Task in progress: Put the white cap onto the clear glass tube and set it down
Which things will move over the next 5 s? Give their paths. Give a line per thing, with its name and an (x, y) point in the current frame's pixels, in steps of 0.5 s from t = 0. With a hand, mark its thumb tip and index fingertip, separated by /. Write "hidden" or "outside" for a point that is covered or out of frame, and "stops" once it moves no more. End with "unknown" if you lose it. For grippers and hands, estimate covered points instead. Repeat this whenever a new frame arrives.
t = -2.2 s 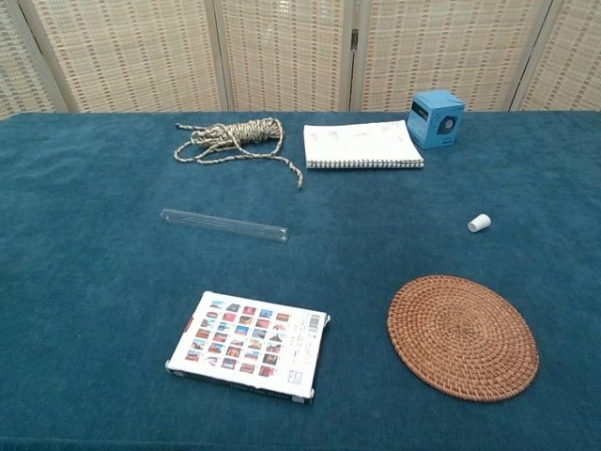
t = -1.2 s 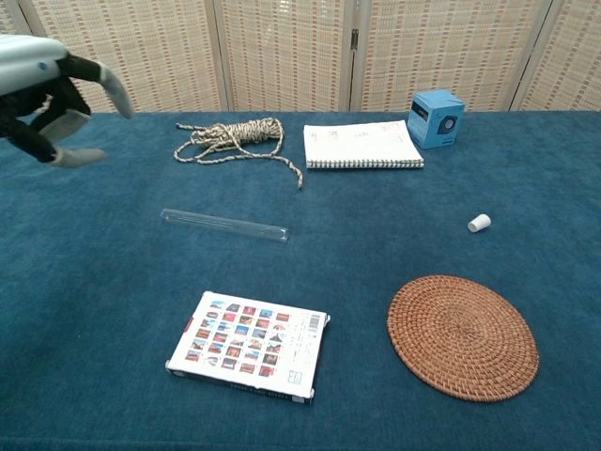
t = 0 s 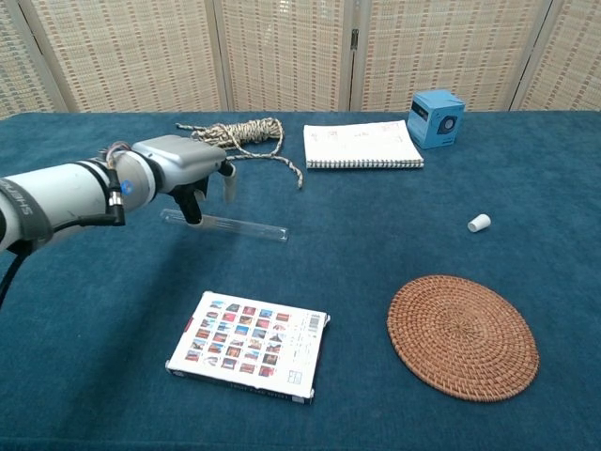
clear glass tube: (224, 225) (224, 225) (224, 225) (224, 225) (221, 220) (209, 205) (195, 195) (186, 197) (187, 199) (189, 205) (188, 209)
white cap: (479, 223) (479, 223) (479, 223) (479, 223) (479, 223) (479, 223) (479, 223) (479, 223) (479, 223) (473, 223) (466, 225)
left robot hand: (214, 224)/(229, 201) (224, 231)/(232, 214) (225, 234)/(231, 220) (226, 234)/(231, 222) (223, 227)/(228, 216) (209, 212)/(215, 200) (192, 203)/(199, 190) (183, 206)/(191, 193) (183, 208)/(191, 194) (185, 214)/(193, 200) (184, 219)/(192, 204)
right robot hand: outside outside outside outside outside outside (595, 150)/(547, 178) (562, 171)/(524, 197) (529, 189)/(500, 214) (511, 195)/(483, 219) (504, 188)/(474, 215)

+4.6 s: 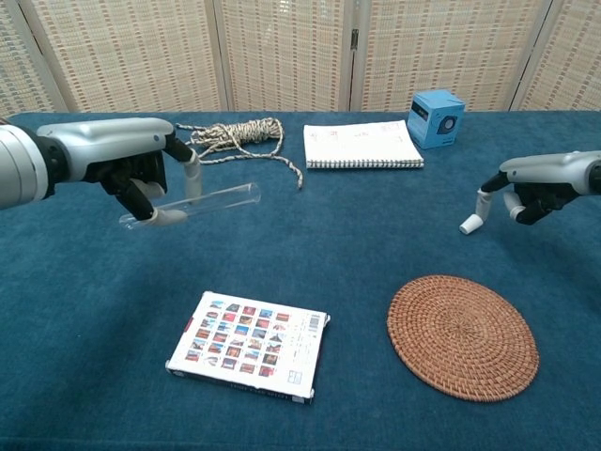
clear glass tube: (190, 207) (187, 210) (186, 213) (185, 217) (183, 223) (181, 226) (181, 228) (183, 218) (204, 186) (245, 159) (275, 156)
white cap: (471, 224) (464, 226) (463, 226) (463, 226) (463, 226) (463, 226) (463, 226) (460, 219) (445, 160) (411, 69) (373, 44)
left robot hand: (186, 216)/(193, 202) (184, 220)/(191, 205) (183, 223)/(190, 209) (182, 227)/(189, 213) (179, 233)/(186, 219) (177, 236)/(185, 222) (177, 238)/(185, 224) (180, 228)/(187, 214) (200, 196)/(206, 182) (239, 171)/(245, 157) (269, 170)/(274, 156)
right robot hand: (508, 195)/(480, 219) (503, 187)/(473, 213) (501, 190)/(473, 191) (497, 202)/(471, 176) (478, 228)/(459, 202) (468, 231)/(456, 214) (466, 230)/(458, 216) (463, 221)/(456, 209) (450, 161)/(444, 148) (421, 69)/(414, 53) (387, 44)/(377, 25)

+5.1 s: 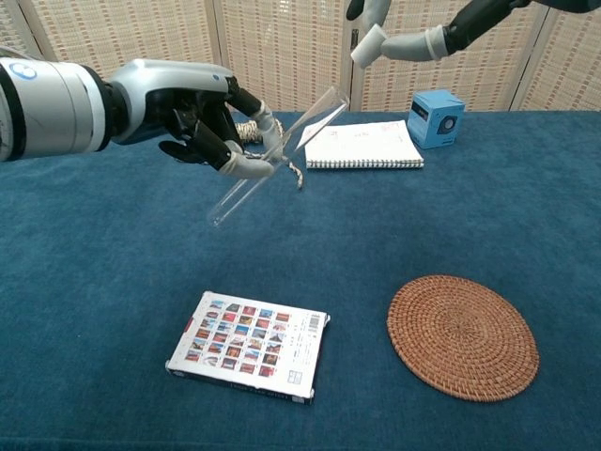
clear glass tube: (278, 156) (283, 156) (282, 158) (279, 160) (275, 163) (260, 167) (247, 195) (258, 224) (268, 239) stops
white cap: (369, 46) (360, 63) (360, 74) (348, 87) (340, 98) (342, 135) (327, 195) (333, 236) (338, 251) stops
left robot hand: (272, 170)/(277, 156) (277, 169)/(281, 156) (276, 171)/(280, 158) (274, 172)/(277, 159) (270, 174)/(274, 161) (256, 175)/(260, 162) (248, 201)/(251, 188) (263, 229)/(264, 214) (272, 239)/(277, 223) (246, 219)/(260, 194) (65, 148)/(77, 124)
right robot hand: (383, 47)/(372, 28) (374, 63)/(362, 45) (373, 74)/(362, 57) (359, 87)/(349, 70) (349, 101)/(339, 84) (363, 135)/(323, 76) (425, 110)/(382, 40) (478, 111)/(439, 41) (495, 117)/(457, 52) (547, 110)/(510, 56) outside

